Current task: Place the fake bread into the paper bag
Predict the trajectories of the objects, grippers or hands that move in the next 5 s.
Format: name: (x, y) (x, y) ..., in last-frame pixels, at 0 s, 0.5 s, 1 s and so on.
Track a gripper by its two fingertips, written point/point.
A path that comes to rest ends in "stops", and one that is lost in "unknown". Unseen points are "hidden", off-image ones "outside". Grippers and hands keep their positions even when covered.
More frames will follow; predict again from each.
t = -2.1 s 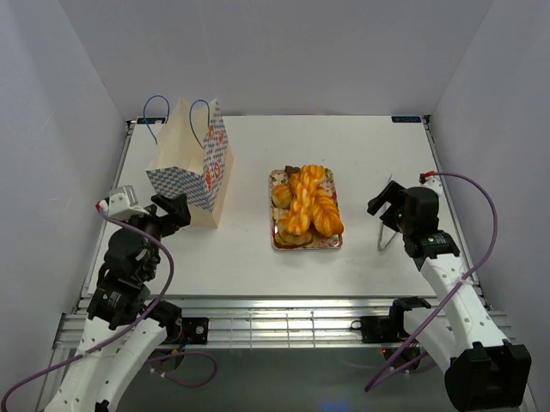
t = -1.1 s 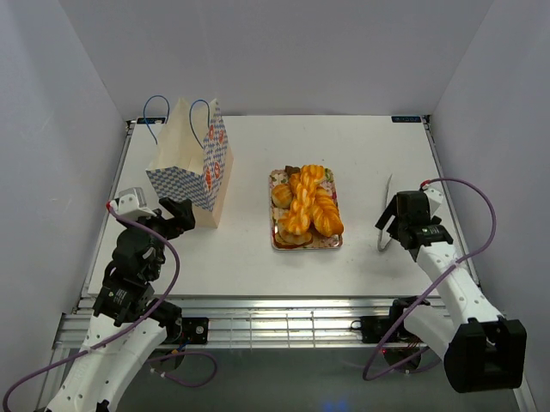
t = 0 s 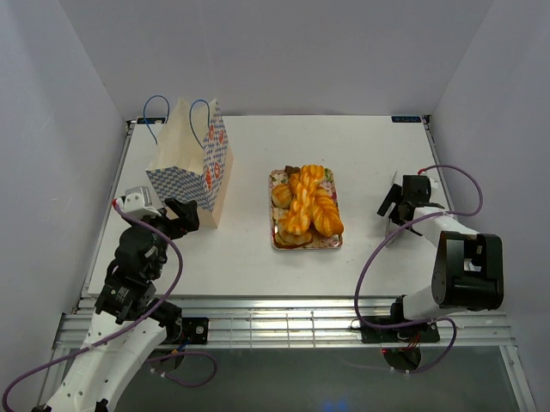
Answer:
metal tongs: (398, 209) (398, 209) (397, 207) (399, 202) (400, 195) (371, 180) (341, 181) (334, 192) (328, 191) (326, 191) (322, 182)
robot's left gripper: (165, 207)/(194, 199) (171, 207)/(200, 201) (171, 207)/(200, 202) (171, 207)/(200, 202) (170, 207)/(199, 202) (167, 207)/(195, 201) (165, 208)/(194, 200) (166, 208)/(195, 200) (166, 208)/(195, 200) (166, 208)/(195, 200) (155, 209)/(183, 199)
robot's right gripper: (386, 213)/(411, 227) (385, 214)/(410, 226) (385, 213)/(406, 223) (387, 207)/(405, 215) (390, 200)/(408, 208) (373, 184)/(393, 190) (336, 187)/(355, 189) (328, 199)/(346, 201) (324, 200)/(338, 202) (324, 200)/(333, 201) (322, 193)/(329, 194)

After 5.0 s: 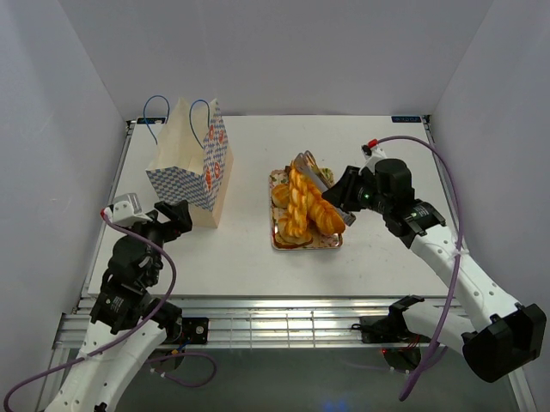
metal tongs: (323, 185) (300, 155) (245, 131) (189, 100) (187, 102) (192, 103) (195, 101) (258, 87) (316, 148) (336, 197) (334, 215)
braided bread: (298, 197) (271, 171) (215, 145) (159, 113) (168, 130) (189, 154) (196, 150) stops
robot's left gripper: (156, 209)/(185, 199) (135, 220)/(161, 201) (135, 222)/(160, 202) (137, 221)/(163, 202) (139, 220)/(165, 201) (145, 215)/(173, 199) (147, 214)/(174, 199) (147, 214)/(174, 198) (149, 214)/(177, 199) stops
robot's right gripper: (323, 194)/(329, 195) (309, 167)/(315, 167) (251, 148)/(256, 145) (201, 119)/(205, 114) (197, 121)/(202, 116) (198, 125)/(209, 116) (201, 122)/(213, 113) (259, 106)/(274, 100) (320, 167)/(336, 164) (335, 211)/(350, 207) (329, 233)/(346, 226)

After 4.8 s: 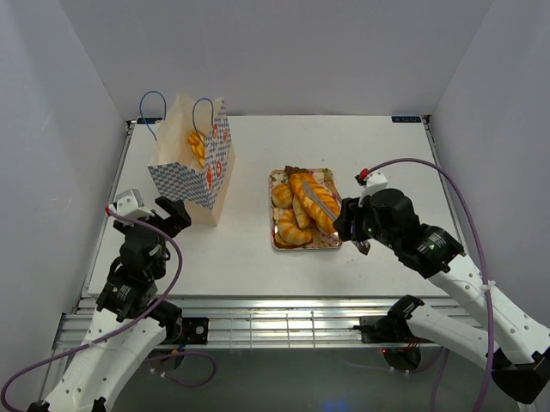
metal tongs: (336, 213) (332, 218) (329, 223) (327, 224) (327, 221) (324, 219) (276, 194) (215, 161) (189, 143) (193, 133) (196, 131)
long ridged bread loaf: (316, 203) (316, 203) (315, 203) (314, 201) (313, 199) (308, 196) (243, 165) (171, 130) (151, 112) (162, 103) (173, 130)
robot's left gripper: (152, 213)/(180, 199) (151, 213)/(179, 199) (152, 213)/(180, 199) (152, 213)/(181, 199) (153, 213)/(181, 199) (153, 213)/(181, 199) (144, 215)/(171, 199) stops
robot's right gripper: (333, 223)/(349, 219) (324, 236)/(341, 228) (328, 237)/(344, 229) (327, 240)/(343, 232) (327, 239)/(337, 233) (326, 229)/(336, 225) (288, 206)/(296, 200) (226, 179)/(232, 171) (192, 158)/(198, 153) (205, 144)/(211, 140) (202, 149)/(211, 144)

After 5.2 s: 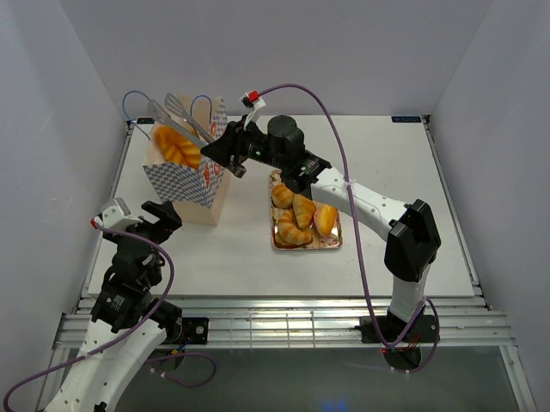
metal tongs: (196, 132) (194, 132) (214, 123) (303, 171) (347, 232) (349, 244) (342, 242) (340, 244) (340, 249) (340, 225) (327, 185)
long ridged bread loaf: (178, 149) (202, 160) stops
oval sugared bun: (325, 219) (325, 219) (325, 219) (325, 219) (325, 219) (325, 219) (327, 220) (328, 220) (333, 223) (332, 195) (315, 148)
robot's right gripper: (201, 150)/(211, 145) (201, 151)/(210, 145) (228, 149)/(236, 139) (302, 189)/(316, 183) (343, 243)/(359, 241) (343, 253)/(358, 253) (339, 249)/(354, 250) (335, 252)/(349, 254) (336, 256)/(347, 258) (342, 231)/(353, 233) (328, 194)/(339, 193)

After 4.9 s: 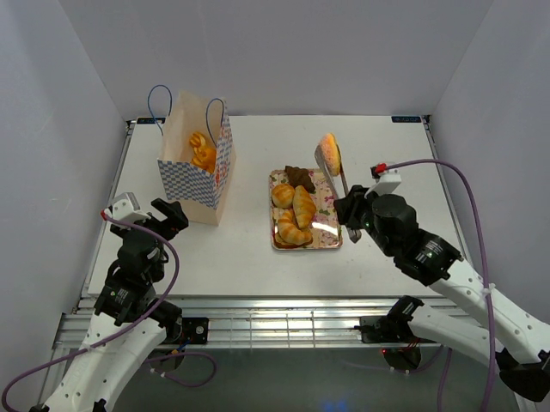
metal tongs: (339, 191) (257, 145) (212, 137) (210, 138) (209, 126) (276, 115) (328, 158) (326, 207) (317, 222) (315, 224) (320, 206)
oval sugared bun: (330, 154) (228, 113) (174, 106) hidden hidden hidden hidden hidden hidden hidden hidden
short striped bread piece: (303, 207) (303, 207) (303, 207) (303, 207) (303, 207) (303, 207) (303, 207) (303, 207) (303, 207) (303, 206) (308, 181)
robot's right gripper: (335, 201)/(346, 201) (261, 164)/(271, 157) (221, 152)/(228, 144) (218, 159)/(230, 146) (218, 150)/(230, 135) (280, 143)/(299, 132) (321, 173)/(340, 172) (319, 217)/(336, 218) (310, 235)/(328, 234) (311, 234)/(324, 233) (316, 218)/(328, 217)

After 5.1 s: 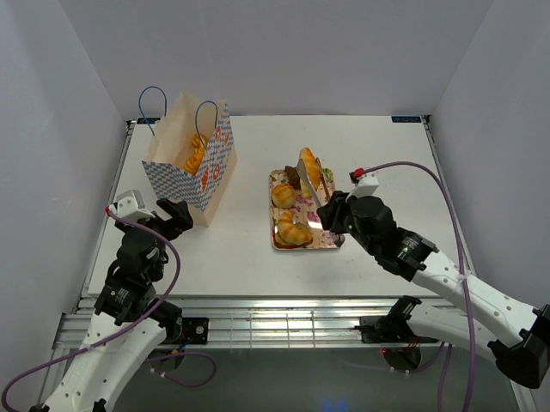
metal tongs: (321, 199) (296, 161) (240, 134) (214, 122) (208, 128) (206, 124) (207, 118) (218, 111) (276, 121) (312, 152) (318, 182)
short striped bread piece: (309, 172) (277, 127) (207, 103) (178, 95) (173, 106) (183, 141) (190, 164) hidden hidden hidden hidden
robot's right gripper: (318, 209)/(330, 209) (302, 175)/(314, 172) (250, 153)/(259, 147) (222, 140)/(230, 134) (214, 146)/(222, 140) (212, 145)/(223, 137) (211, 142)/(222, 133) (222, 132)/(234, 121) (273, 143)/(290, 135) (305, 164)/(324, 160) (312, 204)/(329, 199)

